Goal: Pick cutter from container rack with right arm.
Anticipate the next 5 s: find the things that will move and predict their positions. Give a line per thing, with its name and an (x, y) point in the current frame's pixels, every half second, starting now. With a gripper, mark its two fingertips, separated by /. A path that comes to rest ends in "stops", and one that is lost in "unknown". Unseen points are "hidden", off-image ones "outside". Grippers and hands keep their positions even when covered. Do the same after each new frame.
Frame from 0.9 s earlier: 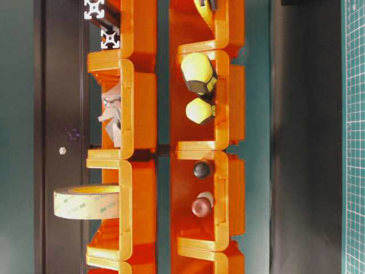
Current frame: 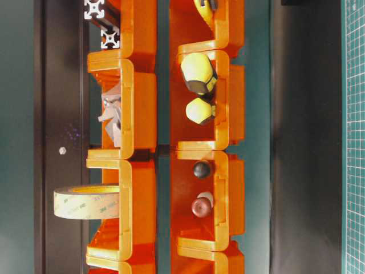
yellow utility cutter: (206, 10) (206, 10) (206, 10) (206, 10) (206, 10) (207, 10) (187, 5) (136, 4) (139, 30) (222, 82) (304, 134)
black robot gripper: outside outside outside outside (186, 9)/(224, 6) (195, 9)/(222, 7) outside outside outside outside (320, 173)/(353, 159)

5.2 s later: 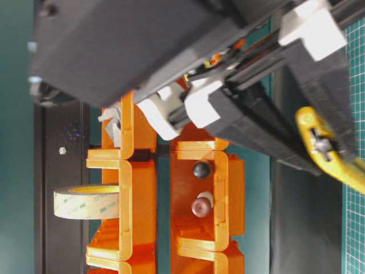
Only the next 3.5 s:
yellow utility cutter: (333, 152) (351, 124) hidden hidden hidden hidden hidden hidden
black robot gripper: (320, 173)/(353, 159) (352, 157)/(363, 137) (334, 139)/(364, 109) (304, 119)/(364, 80) outside outside outside outside

